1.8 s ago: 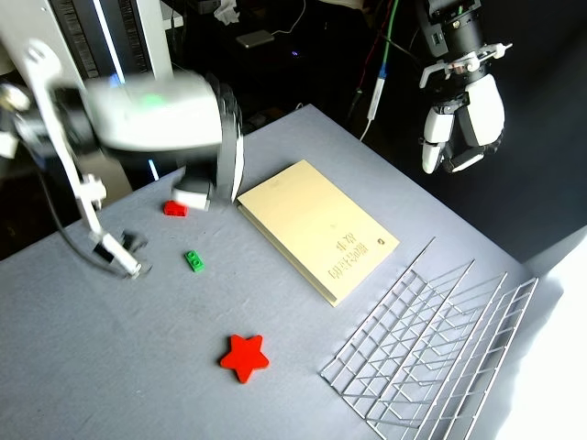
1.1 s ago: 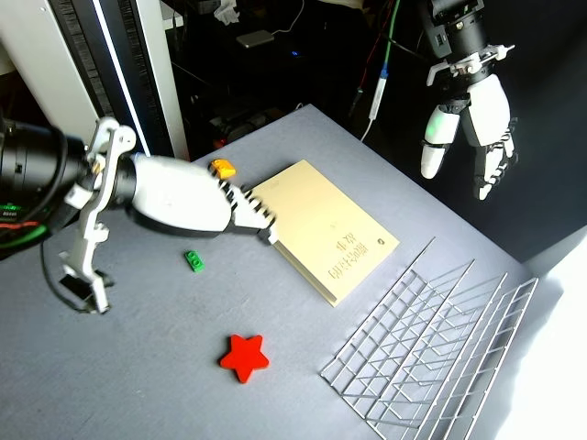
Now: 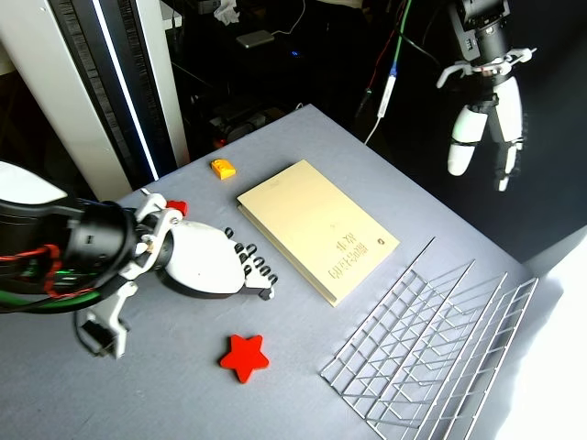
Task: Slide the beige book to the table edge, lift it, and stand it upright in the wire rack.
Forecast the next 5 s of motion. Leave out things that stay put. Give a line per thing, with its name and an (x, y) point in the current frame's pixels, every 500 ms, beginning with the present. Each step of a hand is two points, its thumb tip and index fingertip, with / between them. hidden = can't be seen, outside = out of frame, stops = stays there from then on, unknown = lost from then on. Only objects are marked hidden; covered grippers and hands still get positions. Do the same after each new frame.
beige book: (317, 231) (321, 228) (327, 225) (337, 218) (348, 212) (358, 205) (368, 196) (379, 187) (384, 184) (386, 183) (389, 178)
left robot hand: (223, 260)/(245, 252) (247, 249)/(266, 241) (269, 238)/(285, 231) (284, 231)/(299, 223) (298, 224)/(313, 216) (313, 216)/(327, 208) (327, 203)/(340, 194) (341, 190)/(354, 181) (346, 190)/(359, 181) (353, 194)/(367, 184) (358, 187)/(371, 177)
right robot hand: (455, 172)/(501, 189) (465, 172)/(509, 190) (472, 170)/(513, 189) (472, 157)/(502, 179) (472, 145)/(491, 168) (470, 135)/(481, 160) (464, 136)/(471, 162) (458, 137)/(461, 164) (452, 138)/(460, 163) (456, 141)/(464, 165) (455, 143)/(464, 166)

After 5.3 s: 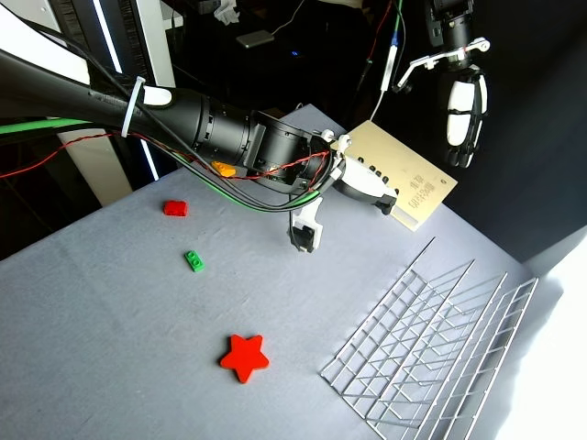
beige book: (392, 174) (393, 172) (394, 170) (394, 170) (393, 171) (389, 170) (390, 169) (405, 167) (434, 164) (469, 162) (501, 146)
left robot hand: (360, 181)/(372, 171) (356, 184)/(369, 173) (353, 187)/(366, 177) (349, 195)/(364, 185) (335, 194)/(352, 184) (295, 181)/(317, 170) (270, 193)/(300, 182) (279, 233)/(318, 225) (271, 258)/(315, 253) (232, 302)/(280, 301) (248, 310)/(302, 309)
right robot hand: (454, 143)/(463, 166) (451, 144)/(461, 165) (448, 145)/(458, 166) (441, 153)/(452, 172) (429, 164)/(443, 177) (416, 170)/(432, 180) (412, 172)/(431, 181) (424, 169)/(446, 178) (448, 157)/(474, 169) (472, 139)/(507, 158) (495, 125)/(537, 144)

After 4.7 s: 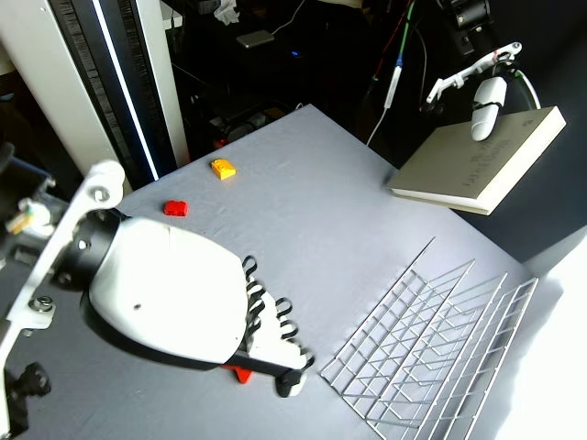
beige book: (477, 159) (517, 137) (540, 115) (537, 122) (532, 123) (527, 121) (522, 129) (502, 134) (496, 142) (485, 156) (480, 179)
left robot hand: (226, 316)/(277, 313) (263, 305)/(319, 305) (248, 302)/(307, 310) (241, 288)/(296, 313) (236, 278)/(288, 315) (234, 273)/(288, 317) (230, 269)/(287, 321) (223, 265)/(282, 323) (216, 263)/(279, 327) (212, 262)/(279, 324) (206, 265)/(274, 328)
right robot hand: (479, 137)/(516, 153) (506, 117)/(550, 137) (529, 90)/(571, 115) (530, 88)/(571, 116) (524, 86)/(566, 118) (514, 91)/(559, 123) (503, 103)/(547, 134) (480, 114)/(518, 147) (469, 123)/(511, 158) (461, 135)/(500, 175) (458, 157)/(498, 195)

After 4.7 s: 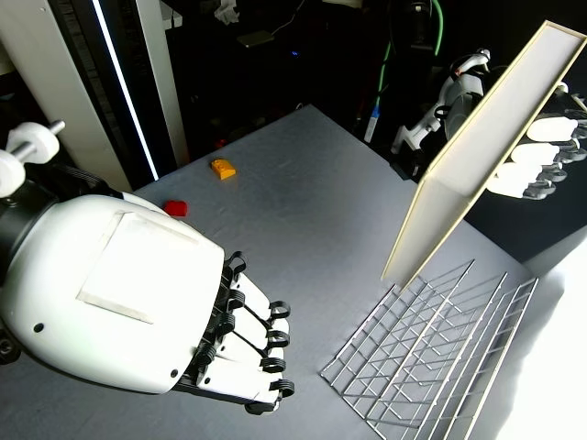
beige book: (476, 163) (483, 190) (490, 217) (492, 243) (477, 261) (496, 272) (502, 278) (490, 276) (477, 277) (464, 282) (460, 285)
left robot hand: (211, 262)/(280, 321) (203, 266)/(271, 333) (196, 270)/(262, 344) (186, 278)/(251, 361) (171, 298)/(233, 394) (173, 295)/(235, 389) (174, 291)/(236, 384) (174, 289)/(234, 382) (174, 288)/(236, 379) stops
right robot hand: (456, 142)/(491, 184) (459, 166)/(503, 202) (463, 191)/(515, 220) (462, 214)/(521, 238) (446, 231)/(509, 256) (472, 235)/(530, 258) (482, 239)/(538, 260) (470, 242)/(527, 263) (456, 247)/(514, 268) (442, 253)/(502, 275) (438, 257)/(498, 279)

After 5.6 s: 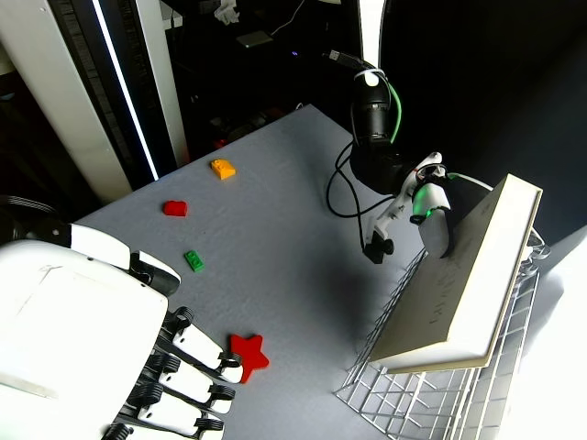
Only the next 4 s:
left robot hand: (176, 285)/(238, 375) (177, 284)/(239, 373) (175, 282)/(238, 371) (173, 280)/(236, 368) (172, 273)/(234, 360) (162, 265)/(217, 337) (139, 280)/(202, 314) (108, 304)/(190, 289) (90, 318)/(183, 275)
right robot hand: (437, 256)/(500, 281) (460, 216)/(516, 303) (477, 195)/(528, 282) (495, 174)/(540, 260) (491, 170)/(538, 230) (446, 133)/(491, 185) (427, 104)/(455, 142) (416, 87)/(443, 101) (410, 76)/(437, 77)

